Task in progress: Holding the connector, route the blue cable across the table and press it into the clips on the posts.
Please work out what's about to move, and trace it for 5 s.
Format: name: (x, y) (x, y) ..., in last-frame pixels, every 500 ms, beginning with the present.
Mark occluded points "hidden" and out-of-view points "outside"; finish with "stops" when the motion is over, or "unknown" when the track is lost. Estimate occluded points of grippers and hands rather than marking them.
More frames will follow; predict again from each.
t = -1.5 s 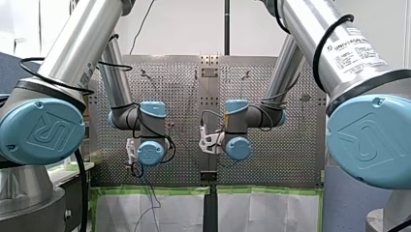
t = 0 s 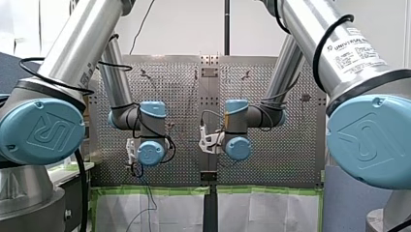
robot's left gripper: (167, 140) (167, 140) (167, 140) (167, 140) (167, 140) (167, 140) (167, 140) (167, 140) (162, 144) (160, 145) (165, 140)
robot's right gripper: (220, 138) (220, 138) (220, 138) (220, 138) (220, 138) (220, 138) (219, 138) (219, 139) (222, 142) (226, 156) (218, 150)

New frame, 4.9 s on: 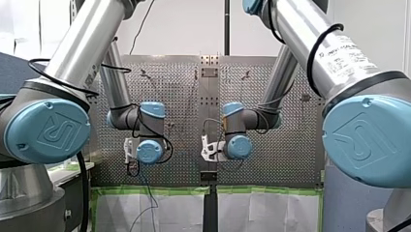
blue cable with connector: (150, 187) (147, 179) (144, 170) (143, 163) (141, 156) (139, 150) (137, 150) (135, 148) (135, 147) stops
robot's left gripper: (164, 142) (162, 129) (158, 110) (148, 97) (138, 82) (142, 75) (139, 75) (133, 71) (135, 69) (130, 69) (132, 70)
robot's right gripper: (221, 154) (205, 124) (190, 102) (187, 96) (183, 87) (181, 84) (177, 83) (172, 73) (172, 70) (169, 69) (168, 68)

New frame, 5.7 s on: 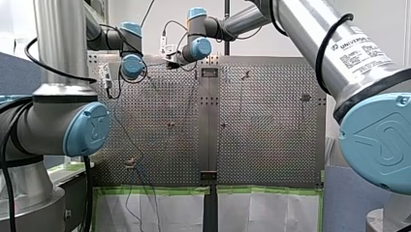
robot's left gripper: (133, 72) (133, 75) (131, 75) (128, 73) (125, 74) (128, 75) (129, 78) (128, 77) (125, 78) (122, 83) (119, 84)
robot's right gripper: (169, 64) (168, 72) (169, 73) (169, 72) (170, 71) (172, 73) (175, 75) (179, 75) (182, 75) (180, 75) (178, 73)

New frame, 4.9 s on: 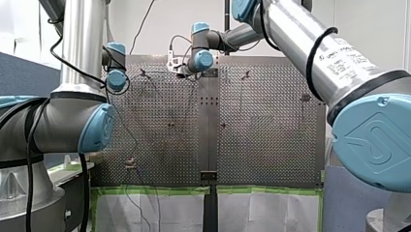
robot's left gripper: (118, 84) (125, 85) (134, 73) (138, 61) (149, 65) (155, 67) (159, 68) (158, 68) (155, 72) (150, 71) (151, 95)
robot's right gripper: (179, 73) (178, 72) (181, 73) (181, 73) (181, 73) (181, 73) (181, 73) (180, 73) (180, 74) (177, 83) (177, 89)

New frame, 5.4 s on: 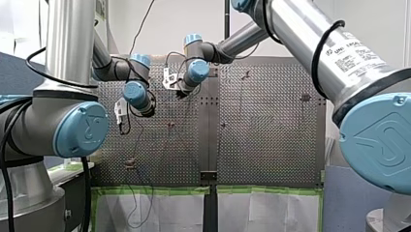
robot's left gripper: (152, 111) (154, 110) (154, 121) (159, 128) (160, 124) (159, 123) (159, 129) (158, 126) (157, 128) (157, 123) (155, 119)
robot's right gripper: (179, 94) (179, 105) (184, 119) (185, 125) (188, 128) (190, 128) (189, 124) (191, 123) (193, 124) (198, 124) (202, 123)

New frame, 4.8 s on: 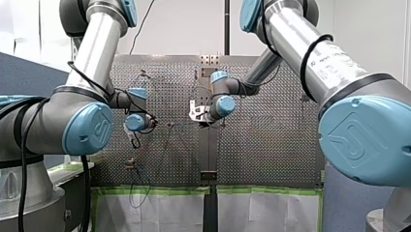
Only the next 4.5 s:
robot's left gripper: (155, 120) (154, 121) (151, 124) (149, 132) (155, 126) (164, 115) (174, 114) (182, 117) (186, 126) (187, 125)
robot's right gripper: (201, 123) (198, 119) (201, 118) (205, 123) (207, 123) stops

